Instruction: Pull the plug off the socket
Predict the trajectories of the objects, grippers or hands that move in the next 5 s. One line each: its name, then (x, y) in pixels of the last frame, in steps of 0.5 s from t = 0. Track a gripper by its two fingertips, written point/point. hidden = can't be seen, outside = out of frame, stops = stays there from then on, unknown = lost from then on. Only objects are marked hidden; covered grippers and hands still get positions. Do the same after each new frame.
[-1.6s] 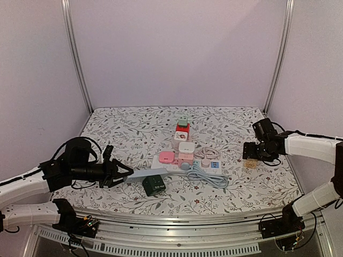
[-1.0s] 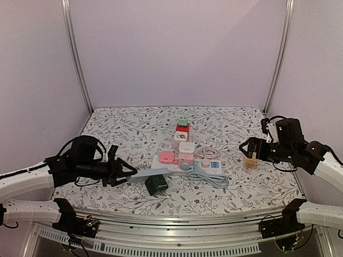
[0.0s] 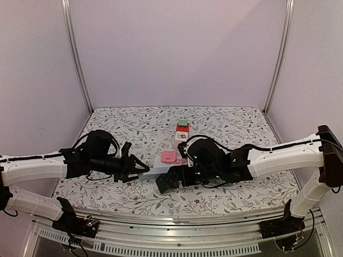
dark green cube plug: (167, 183) (167, 183) (167, 183) (170, 184) (171, 185) (171, 185) (171, 186) (172, 189) (172, 190) (170, 187) (165, 178)
light blue power strip: (159, 172) (159, 172) (159, 173) (162, 175) (163, 175) (163, 175) (163, 175) (163, 177) (163, 179) (161, 178) (156, 176)
robot's left gripper: (144, 175)/(149, 169) (144, 175)/(149, 169) (144, 176)/(150, 171) (141, 172)/(153, 170) (144, 169)/(158, 180) (150, 173)/(162, 185) (152, 175)/(161, 185) (153, 179)/(158, 185) (153, 181)/(158, 187) (147, 181)/(152, 185) (143, 177)/(148, 177)
robot's right gripper: (164, 180)/(183, 178) (161, 186)/(175, 183) (162, 187)/(174, 185) (167, 187)/(179, 183) (168, 187)/(180, 183) (168, 187)/(180, 184) (168, 188)/(180, 185) (169, 190)/(181, 186) (168, 190)/(183, 185) (169, 177)/(190, 172) (168, 172)/(188, 168)

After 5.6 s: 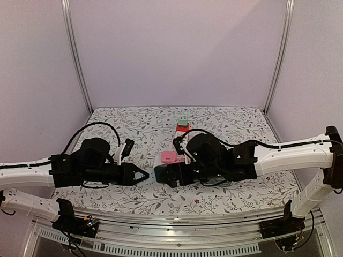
robot's right gripper: (160, 178)/(178, 174) (158, 177)/(170, 174) (160, 176)/(172, 174) (159, 174)/(172, 172) (161, 174)/(173, 173) (161, 175)/(173, 175) (159, 177)/(173, 175) (162, 176)/(175, 174) (160, 176)/(173, 174) stops

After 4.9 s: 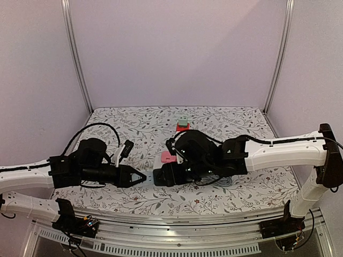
dark green cube plug: (163, 177) (162, 175) (161, 175) (161, 175) (162, 173) (163, 174) (165, 176) (167, 175) (171, 174) (207, 161) (230, 151)
light blue power strip: (153, 177) (153, 176) (152, 177) (152, 176) (153, 174) (154, 176) (154, 178) (151, 179) (148, 180) (147, 180) (146, 182)
bundled light blue cable: (212, 176) (212, 176) (212, 176) (212, 176) (212, 176) (212, 176) (213, 177) (211, 177) (209, 178) (208, 178) (206, 179)
robot's left gripper: (142, 177)/(145, 178) (142, 175)/(146, 176) (141, 175)/(145, 176) (139, 176)/(142, 177) (142, 173)/(146, 174) (144, 175)/(147, 176) (144, 177)/(148, 178) (143, 175)/(147, 175) (137, 179)/(141, 179) (135, 180)/(139, 180) (135, 183)/(138, 182)
robot's right gripper: (159, 178)/(171, 177) (159, 176)/(173, 175) (156, 177)/(171, 174) (157, 178)/(170, 176) (158, 175)/(172, 172) (159, 176)/(173, 173) (162, 178)/(175, 176) (162, 176)/(176, 174) (165, 178)/(179, 176) (202, 159)/(216, 159) (230, 147)/(243, 148)

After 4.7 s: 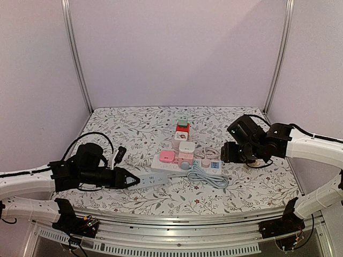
dark green cube plug: (229, 153) (231, 150) (233, 147) (233, 149) (234, 167) stops
light blue power strip: (147, 180) (144, 183) (142, 185) (141, 190) (141, 190) (141, 190) (141, 190) (141, 190) (141, 190) (137, 190) (130, 190)
white power strip: (186, 166) (185, 166) (183, 167) (183, 167) (183, 167) (183, 167) (183, 167) (183, 167) (182, 167) (179, 170) (176, 175)
bundled light blue cable: (207, 178) (204, 179) (202, 180) (202, 180) (202, 180) (202, 180) (202, 180) (202, 180) (201, 180) (194, 186) (185, 194)
pink cube adapter with white plug: (186, 154) (184, 154) (182, 154) (182, 154) (182, 154) (182, 154) (182, 154) (182, 154) (182, 154) (179, 157) (176, 162)
red, white and green adapter cluster: (182, 133) (182, 133) (182, 133) (182, 133) (182, 133) (182, 133) (182, 133) (182, 133) (181, 132) (183, 135) (186, 140)
robot's left gripper: (135, 181)/(139, 181) (133, 185)/(137, 185) (132, 186)/(136, 185) (123, 193)/(133, 190) (117, 193)/(132, 189) (117, 180)/(134, 176) (124, 176)/(140, 171) (125, 175)/(141, 170) (125, 176)/(141, 171) (126, 176)/(142, 170) (126, 174)/(142, 168)
robot's right gripper: (223, 155)/(236, 156) (231, 145)/(243, 147) (228, 150)/(239, 151) (228, 152)/(240, 153) (228, 155)/(245, 158) (225, 147)/(242, 150) (208, 157)/(223, 158) (196, 161)/(209, 162) (195, 162)/(208, 162) (191, 170)/(204, 170) (190, 179)/(206, 178)

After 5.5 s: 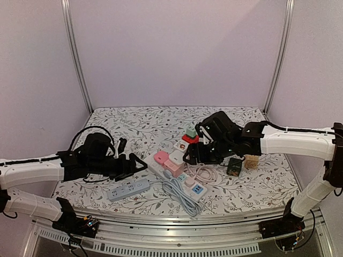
robot's left gripper: (134, 172)/(147, 166) (146, 166)/(156, 161) (157, 164)/(164, 160) (162, 164)/(168, 161) (163, 165)/(169, 162) (164, 167)/(169, 164) stops
robot's right gripper: (184, 159)/(200, 160) (180, 160)/(192, 162) (177, 159)/(186, 161) (177, 155)/(185, 157) (176, 151)/(187, 153) (175, 159)/(187, 161) (173, 159)/(184, 162) (170, 157)/(179, 158) (171, 162)/(181, 160) (173, 162)/(182, 159) (174, 160)/(178, 159)

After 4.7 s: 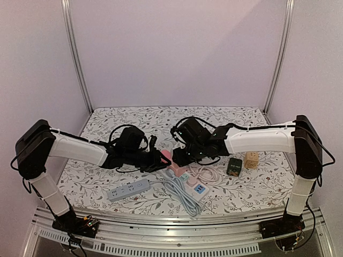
white power strip: (179, 176) (180, 176) (183, 175) (183, 175) (183, 175) (185, 174) (186, 173) (187, 173) (189, 174) (190, 175) (191, 176)
flat pink plug: (165, 156) (166, 156) (170, 155) (170, 155) (170, 155) (172, 154) (174, 152) (176, 152) (178, 152) (179, 152) (180, 153)
pink cube adapter with white plug: (179, 163) (180, 163) (183, 162) (183, 162) (183, 162) (185, 161) (186, 160) (187, 160) (189, 160) (190, 161) (191, 162)
coiled pale pink cable: (206, 173) (206, 174) (209, 174) (210, 174) (210, 174) (211, 174) (212, 174) (213, 175) (214, 176) (215, 177) (216, 179)
robot's left gripper: (166, 166)/(171, 163) (167, 165)/(172, 163) (168, 165)/(175, 161) (169, 166)/(178, 161) (171, 167)/(178, 163) (172, 165)/(178, 162) (174, 164)/(179, 161) (175, 163)/(181, 160) (177, 163)/(182, 160) stops
robot's right gripper: (173, 161)/(180, 158) (175, 160)/(178, 159) (177, 160)/(180, 159) (178, 160)/(180, 159) (177, 160)/(180, 159) (179, 158)/(182, 157) (181, 157)/(184, 157) (182, 158)/(185, 157) (186, 156)/(189, 156) (185, 157)/(188, 157) (187, 159)/(189, 159)

